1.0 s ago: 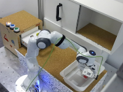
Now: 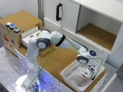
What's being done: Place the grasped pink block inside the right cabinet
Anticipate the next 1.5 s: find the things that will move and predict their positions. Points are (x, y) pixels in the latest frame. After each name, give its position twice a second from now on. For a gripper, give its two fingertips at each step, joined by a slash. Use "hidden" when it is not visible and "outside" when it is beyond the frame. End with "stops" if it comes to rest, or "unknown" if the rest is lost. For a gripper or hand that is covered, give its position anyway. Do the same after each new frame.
pink block: (85, 75) hidden (82, 50) (82, 43)
gripper: (89, 74)/(86, 72) (88, 66)/(86, 64) (84, 51)/(82, 49) (83, 40)/(80, 39)

